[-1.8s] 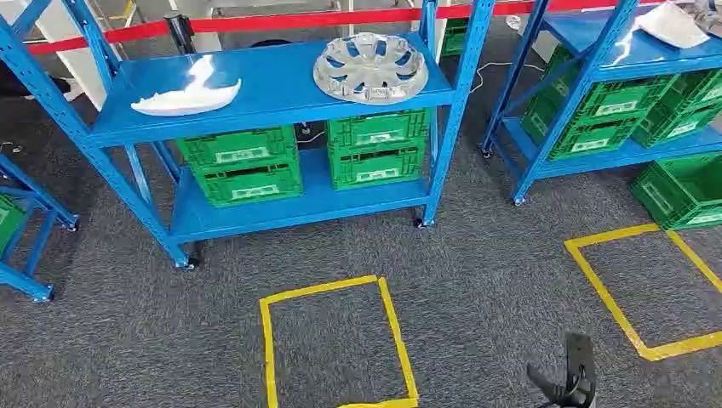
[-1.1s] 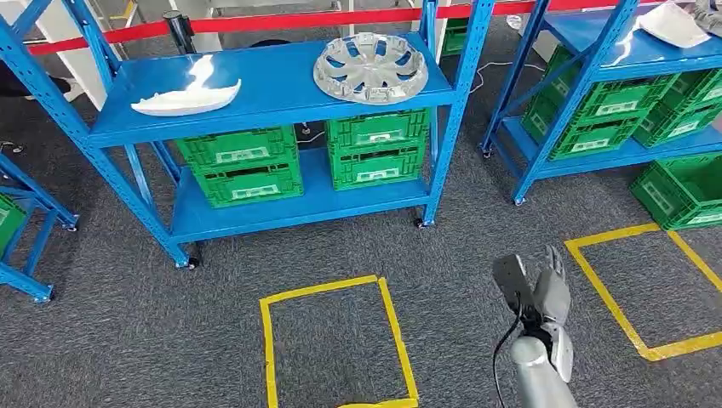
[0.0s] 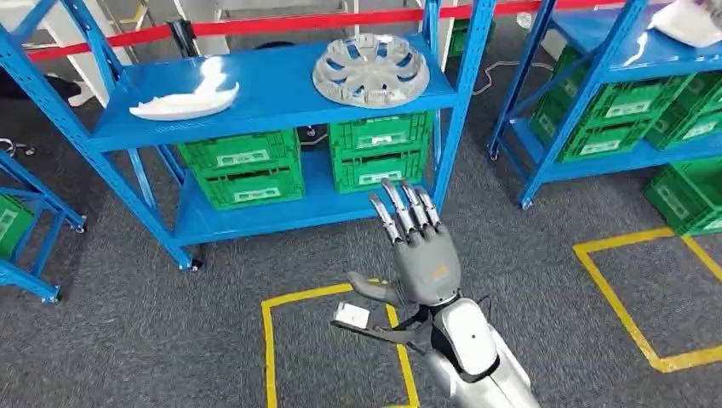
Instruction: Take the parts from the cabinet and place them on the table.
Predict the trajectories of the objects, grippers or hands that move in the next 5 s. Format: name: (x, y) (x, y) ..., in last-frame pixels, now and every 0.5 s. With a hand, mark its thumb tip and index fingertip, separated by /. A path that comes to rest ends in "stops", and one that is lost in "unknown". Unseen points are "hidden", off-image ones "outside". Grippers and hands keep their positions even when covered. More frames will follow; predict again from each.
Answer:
silver hubcap: (371, 71) (360, 80) (366, 85) (380, 104) (392, 127) (397, 147) (405, 165) (414, 182) (418, 193) (414, 196) (411, 200)
right robot hand: (350, 276)/(371, 196) (344, 292)/(365, 206) (341, 298)/(360, 213) (340, 302)/(357, 216) (339, 304)/(354, 219) (334, 305)/(347, 220) (332, 305)/(345, 220) (333, 303)/(347, 218) (346, 291)/(362, 210) (375, 265)/(395, 195) (404, 238)/(429, 179)

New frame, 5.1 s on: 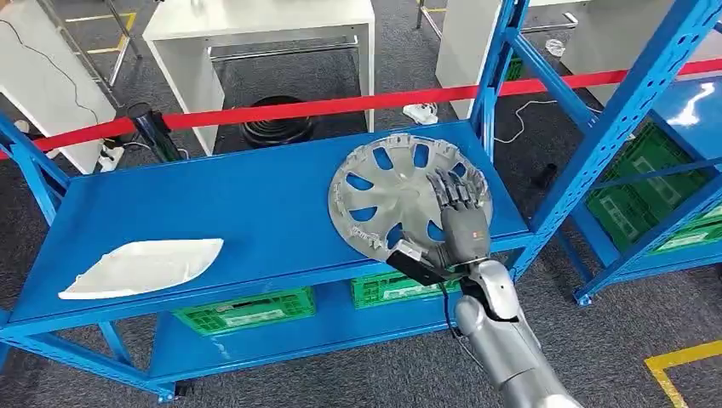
right robot hand: (403, 234)/(428, 176) (394, 229)/(412, 179) (381, 234)/(395, 186) (373, 236)/(385, 186) (361, 224)/(370, 172) (353, 223)/(362, 172) (354, 233)/(360, 184) (355, 241)/(356, 194) (359, 239)/(357, 199) (366, 232)/(363, 203) (372, 226)/(370, 207)

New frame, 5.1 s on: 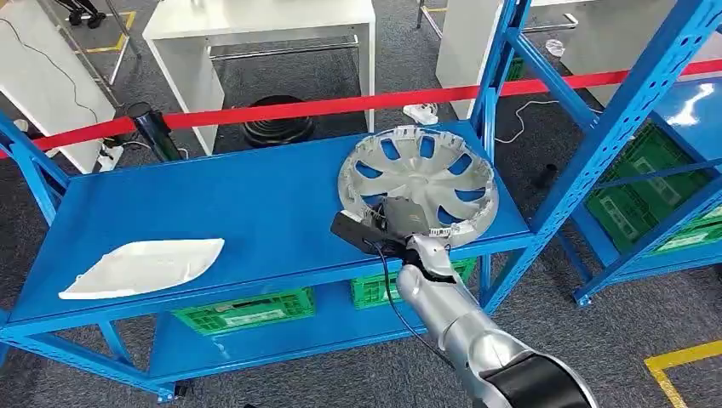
silver hubcap: (417, 189) (417, 189) (420, 188) (426, 175) (432, 162) (403, 141) (390, 106) (377, 115) (377, 120) (371, 124) (372, 131)
right robot hand: (373, 224)/(371, 207) (373, 223)/(370, 205) (375, 222)/(371, 204) (381, 209)/(379, 193) (388, 196)/(386, 183) (367, 194)/(361, 180) (354, 177)/(346, 166) (346, 194)/(337, 184) (346, 200)/(337, 190) (343, 203)/(334, 193) (345, 208)/(335, 197)

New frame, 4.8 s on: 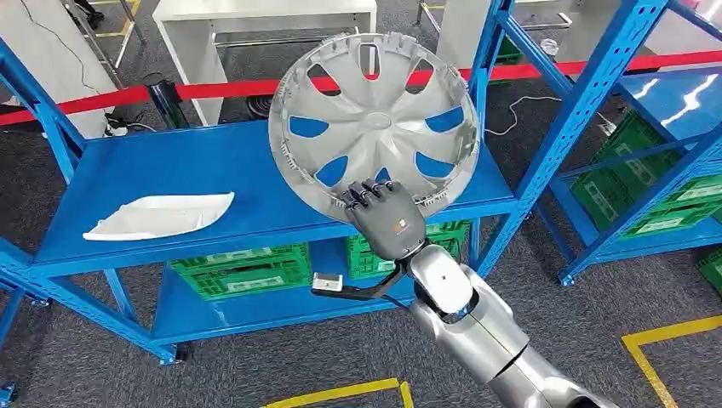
silver hubcap: (375, 130) (369, 134) (366, 138) (362, 143) (358, 146) (357, 145) (355, 144) (348, 147) (339, 148) (330, 149) (328, 155)
right robot hand: (346, 207)/(337, 196) (342, 210)/(333, 200) (340, 211)/(331, 201) (338, 213)/(329, 204) (336, 213)/(328, 204) (335, 212)/(326, 203) (334, 213)/(324, 204) (329, 216)/(319, 208) (321, 219)/(310, 211) (313, 222)/(302, 215) (314, 225)/(303, 217)

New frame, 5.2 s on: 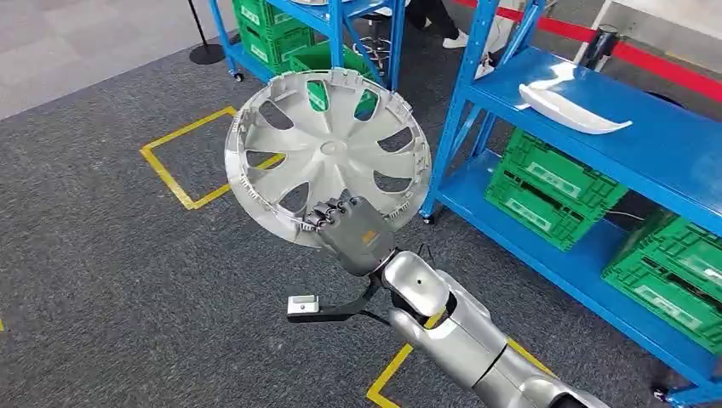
silver hubcap: (328, 158) (316, 152) (305, 149) (309, 152) (308, 153) (303, 151) (292, 151) (289, 155) (289, 160) (293, 166) (297, 170)
right robot hand: (315, 227)/(305, 218) (305, 223)/(294, 216) (296, 223)/(285, 216) (297, 226)/(286, 219) (298, 226)/(288, 219) (294, 226)/(283, 219) (286, 230)/(275, 223) (283, 234)/(271, 227) (282, 239)/(269, 231) (286, 246)/(274, 238) (290, 249)/(278, 241)

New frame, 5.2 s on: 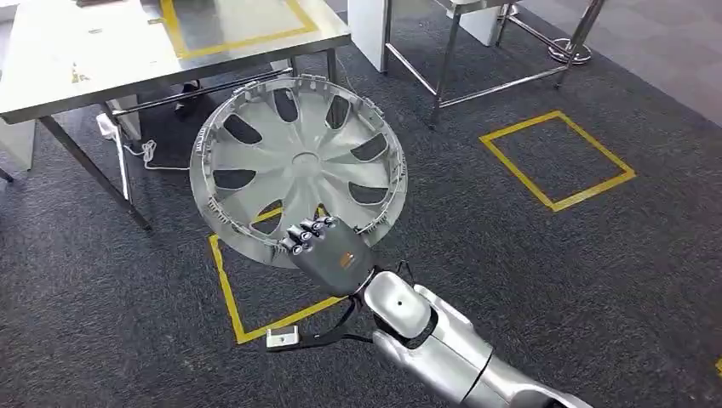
silver hubcap: (298, 171) (290, 172) (299, 174) (296, 176) (301, 177) (300, 179) (309, 183) (312, 179) (312, 174) (325, 156) (338, 136)
right robot hand: (291, 250)/(280, 242) (288, 252)/(276, 245) (294, 252)/(284, 245) (292, 252)/(282, 245) (296, 252)/(285, 245) (297, 252)/(287, 244) (303, 251)/(293, 242) (305, 249)/(295, 240) (306, 247)/(296, 237) (315, 231)/(305, 220) (324, 215)/(314, 204)

